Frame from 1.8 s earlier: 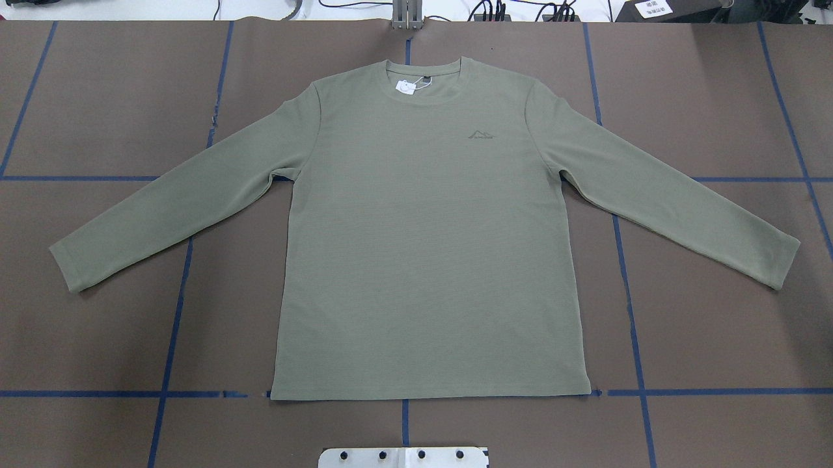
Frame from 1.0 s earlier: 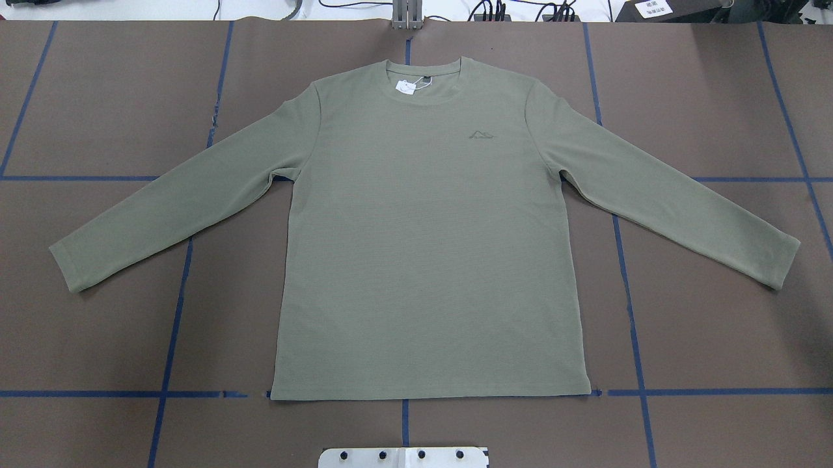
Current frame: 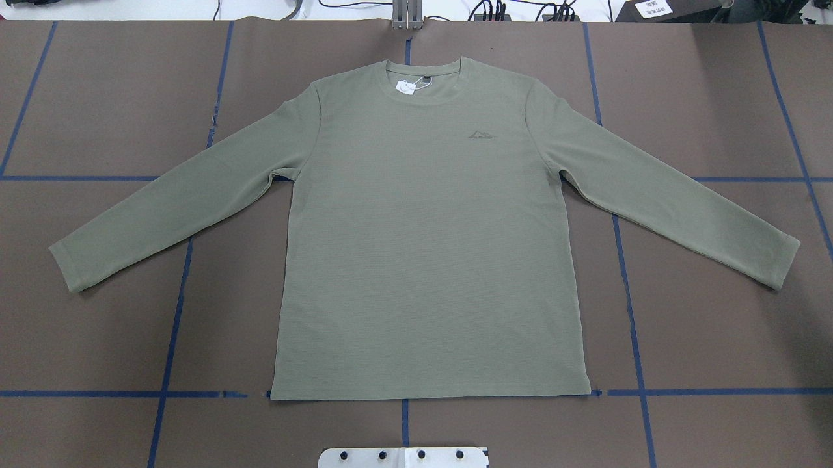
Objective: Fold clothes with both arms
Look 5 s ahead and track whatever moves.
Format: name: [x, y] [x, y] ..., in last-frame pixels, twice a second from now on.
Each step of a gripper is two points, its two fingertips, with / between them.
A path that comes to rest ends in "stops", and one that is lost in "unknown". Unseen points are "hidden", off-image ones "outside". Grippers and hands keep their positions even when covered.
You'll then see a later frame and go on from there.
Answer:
robot's right gripper: outside [798, 201]/outside [777, 219]/[806, 221] [779, 232]/[805, 233] [776, 236]/[801, 237] [776, 241]/[802, 242] [778, 243]/[803, 244] [778, 240]/[790, 240] [768, 225]/[769, 225] [751, 201]/[752, 201] [720, 154]/[721, 154]

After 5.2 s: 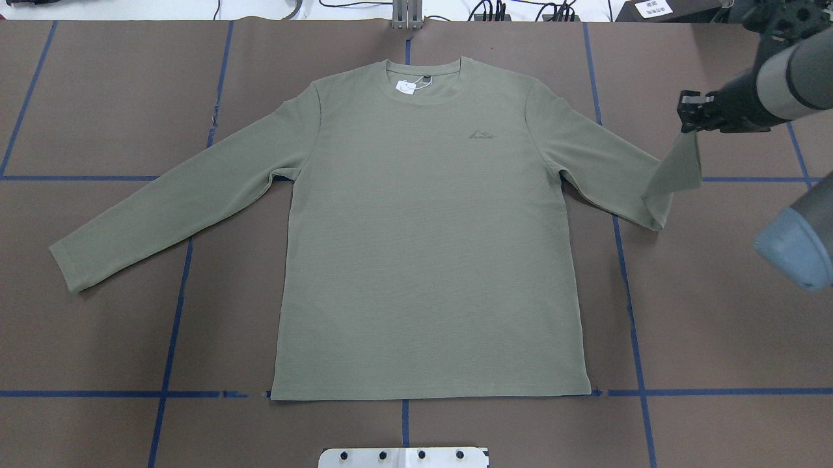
green long-sleeve shirt: [413, 226] [396, 228] [390, 229] stops
robot's left gripper: outside outside outside outside outside outside outside outside outside/[23, 199] [27, 217]/[59, 251] [51, 240]/[80, 275]
robot's right gripper: [678, 125]/[680, 125] [541, 75]/[543, 75] [396, 64]/[398, 64] [343, 111]/[344, 111] [323, 109]/[326, 110] [305, 98]/[338, 108] [315, 73]/[365, 89] [389, 47]/[443, 54] [561, 48]/[615, 44] [707, 76]/[760, 70] [740, 102]/[793, 96]

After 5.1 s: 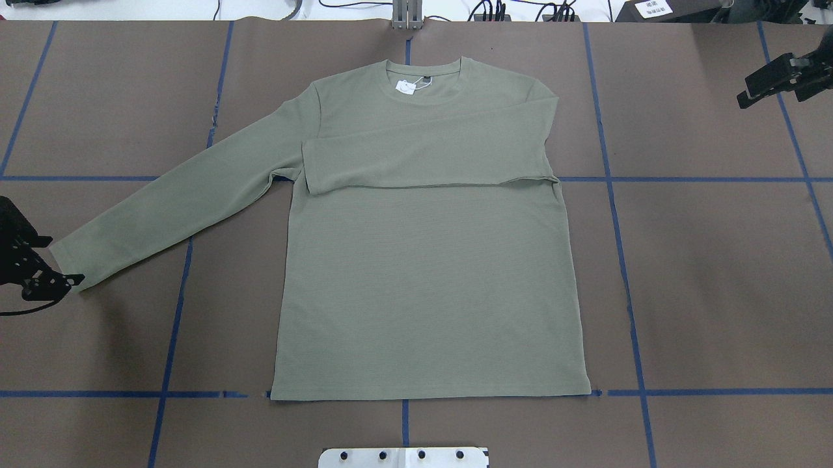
green long-sleeve shirt: [388, 231] [388, 231] [388, 231] [388, 231] [388, 231] [395, 230] [408, 229] [419, 230] [426, 232] stops
robot's left gripper: [52, 243]/[81, 278] [59, 258]/[87, 293] [65, 269]/[84, 295] [69, 274]/[82, 292] [81, 275]/[82, 276] [110, 202]/[111, 203] [208, 112]/[209, 113] [340, 84]/[341, 84] [449, 116]/[450, 116] [503, 170]/[505, 171] [529, 181]/[532, 181]
robot's right gripper: [741, 103]/[794, 96] [743, 105]/[796, 98] [743, 105]/[797, 99] [743, 105]/[797, 99] [744, 106]/[797, 99] [776, 123]/[828, 113] outside outside outside stops

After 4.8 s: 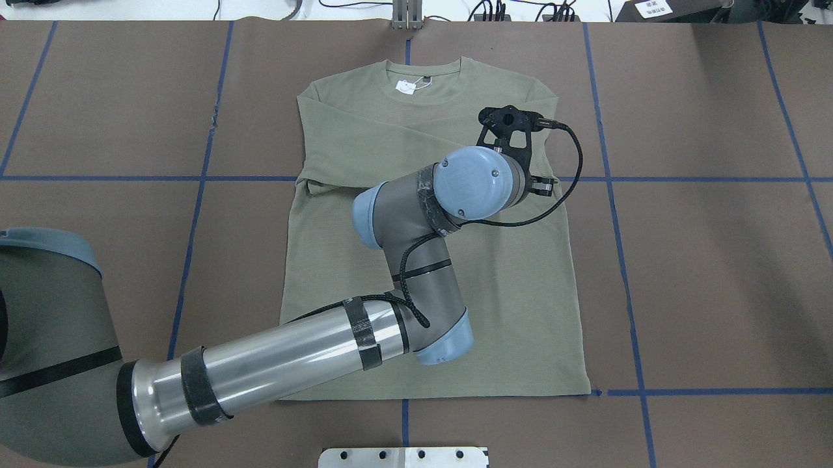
robot's left gripper: [521, 180]/[522, 180] [517, 176]/[548, 182] [454, 140]/[505, 155] [319, 112]/[366, 136] [244, 109]/[286, 137] [229, 118]/[271, 145] [225, 122]/[267, 148] stops
robot's right gripper: outside outside [797, 124]/outside [609, 118]/[662, 111] [485, 161]/[535, 154] [459, 182]/[499, 173] [461, 187]/[493, 179] [462, 186]/[486, 179] [475, 183]/[476, 183] [492, 173]/[492, 172] [543, 166]/[543, 166]

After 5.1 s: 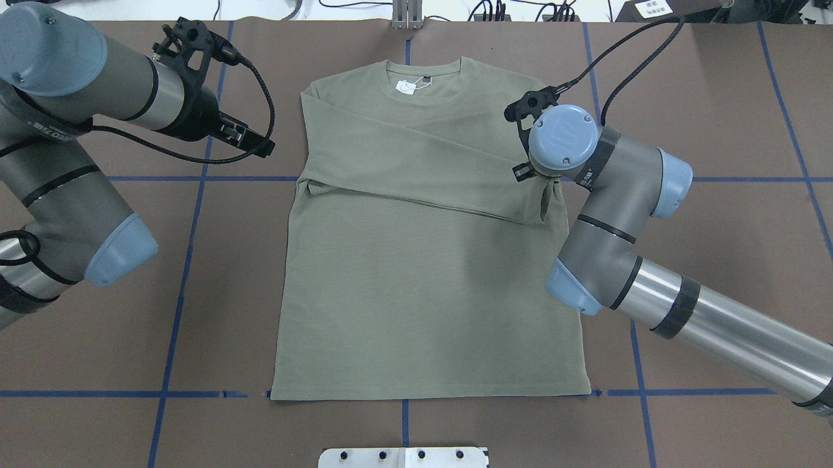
robot's left gripper: [228, 124]/[270, 148] [229, 124]/[273, 147] [240, 188]/[288, 194] [272, 272]/[318, 266] [275, 332]/[312, 325] [265, 377]/[303, 371] [268, 394]/[301, 387] [273, 394]/[298, 388] [286, 390]/[288, 390] [297, 379]/[299, 379] [299, 353]/[301, 352]
robot's right gripper: [545, 166]/[546, 166] [530, 170]/[555, 160] [528, 202]/[578, 199] [536, 266]/[585, 276] [546, 303]/[594, 316] [546, 304]/[594, 317] [546, 305]/[594, 318] [545, 306]/[593, 319] [547, 308]/[595, 320] [565, 317]/[611, 334] [568, 345]/[607, 366]

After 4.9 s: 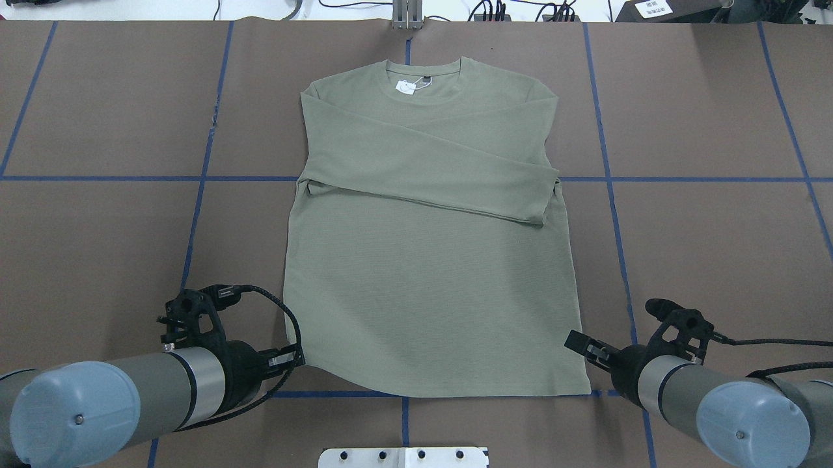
green long-sleeve shirt: [432, 233] [433, 232] [433, 232] [433, 231] [437, 245] [440, 271] [435, 270] [431, 230] [430, 216] [431, 212] [432, 207]
robot's left gripper: [299, 355]/[301, 355] [298, 342]/[300, 342] [297, 340]/[299, 340] [296, 341]/[297, 340] [290, 344]/[292, 343] [244, 400]/[246, 400] [283, 351]/[286, 351] [282, 223]/[285, 223] [289, 151]/[291, 151] [306, 136]/[308, 136] [305, 129]/[307, 129]
robot's right gripper: [570, 340]/[609, 361] [562, 366]/[599, 385] [562, 374]/[594, 389] [570, 379]/[582, 385] [587, 385]/[589, 386] [629, 421]/[632, 422] [583, 349]/[585, 350] [566, 227]/[568, 228] [558, 156]/[560, 157] [557, 134]/[559, 134] [567, 126]/[569, 127]

